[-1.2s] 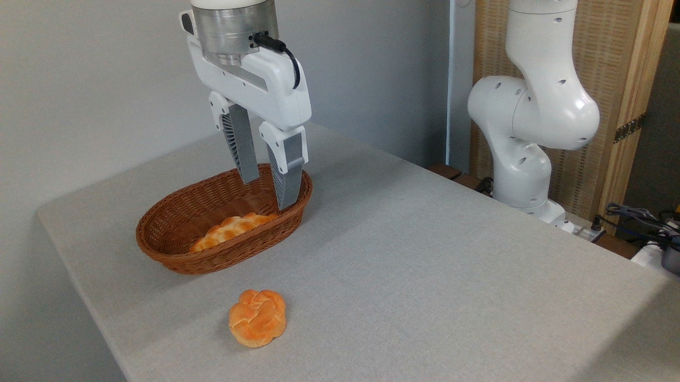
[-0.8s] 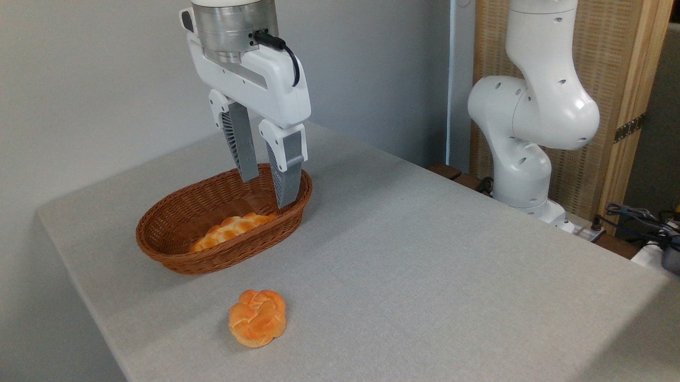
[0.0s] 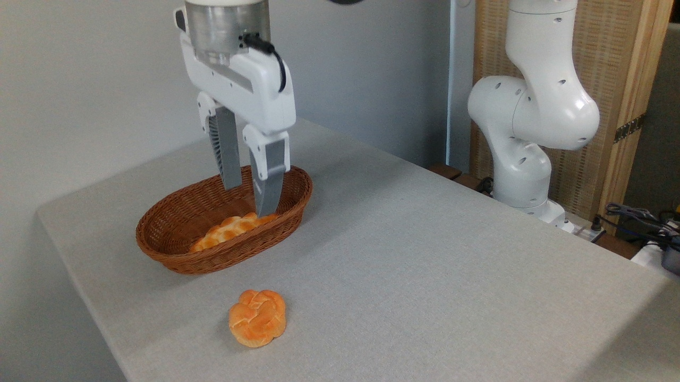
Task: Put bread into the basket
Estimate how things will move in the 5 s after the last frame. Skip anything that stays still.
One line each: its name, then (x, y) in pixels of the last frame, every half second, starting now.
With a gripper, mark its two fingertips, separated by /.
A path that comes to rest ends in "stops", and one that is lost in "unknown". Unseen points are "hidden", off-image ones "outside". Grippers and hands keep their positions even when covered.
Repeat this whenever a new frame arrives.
round orange bread roll: (257, 317) (257, 317) (257, 317) (256, 314) (255, 311) (250, 255) (241, 190) (242, 167) (253, 183) stops
white gripper with grey fingers: (233, 187)/(263, 215) (226, 256)/(252, 290) (237, 293)/(261, 328) (245, 302)/(263, 329) (251, 306)/(262, 323) (246, 253)/(256, 266) (236, 187)/(246, 199) (236, 166)/(247, 176) (233, 160)/(251, 178) (231, 180)/(253, 195) (238, 180)/(266, 197)

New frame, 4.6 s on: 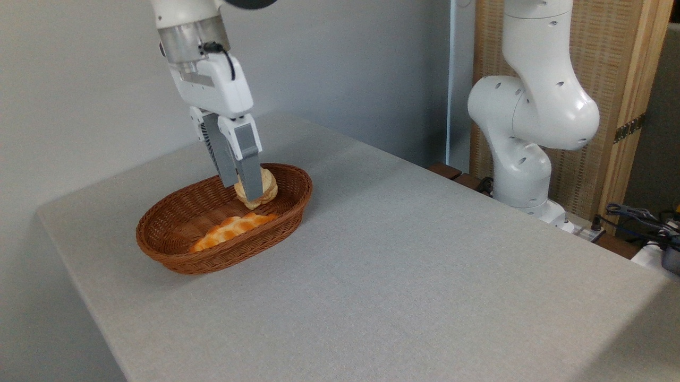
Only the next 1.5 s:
white gripper with grey fingers: (231, 185)/(253, 199) (240, 179)/(270, 196) (249, 173)/(286, 192) (255, 170)/(296, 190)

